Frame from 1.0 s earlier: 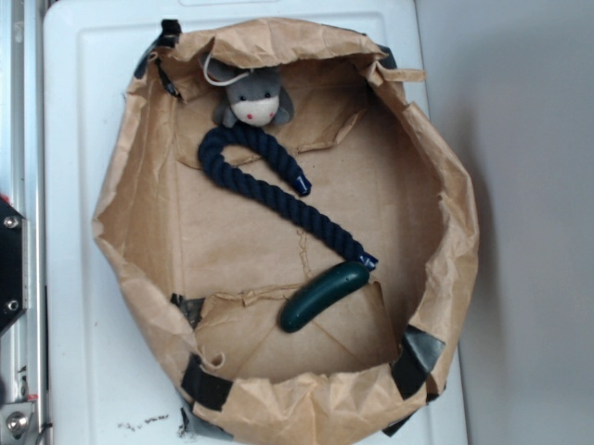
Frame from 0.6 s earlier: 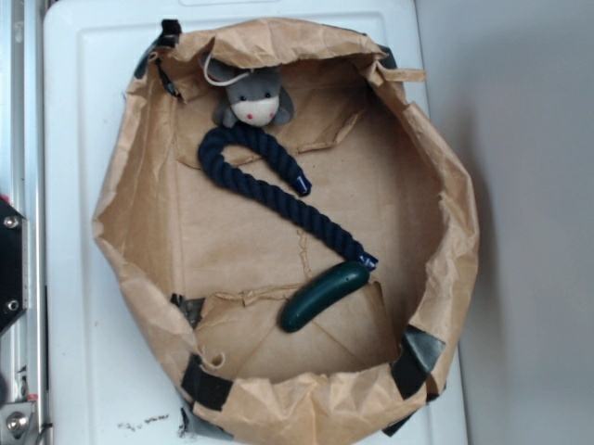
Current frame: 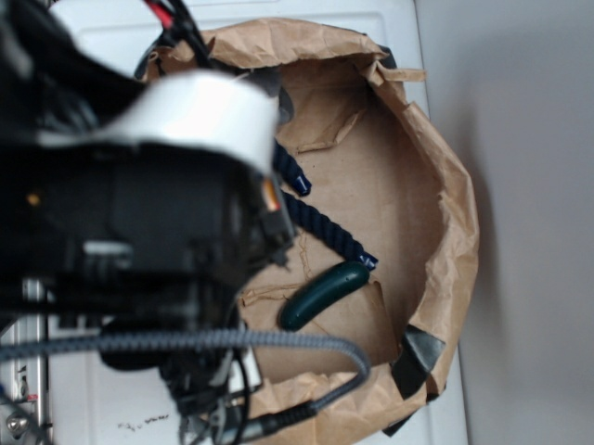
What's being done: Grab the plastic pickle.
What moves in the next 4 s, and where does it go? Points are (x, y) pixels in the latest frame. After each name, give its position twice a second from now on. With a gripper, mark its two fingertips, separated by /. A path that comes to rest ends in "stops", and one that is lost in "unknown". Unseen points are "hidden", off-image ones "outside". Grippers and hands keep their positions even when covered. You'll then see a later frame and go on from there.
black robot gripper: (218, 204)/(218, 273) (230, 189)/(230, 258) (213, 176)/(213, 246) (228, 229)/(223, 294) (243, 283)/(232, 343) (323, 221)/(319, 285) (334, 227)/(329, 287) (340, 269)/(332, 320) (357, 297)/(348, 334)

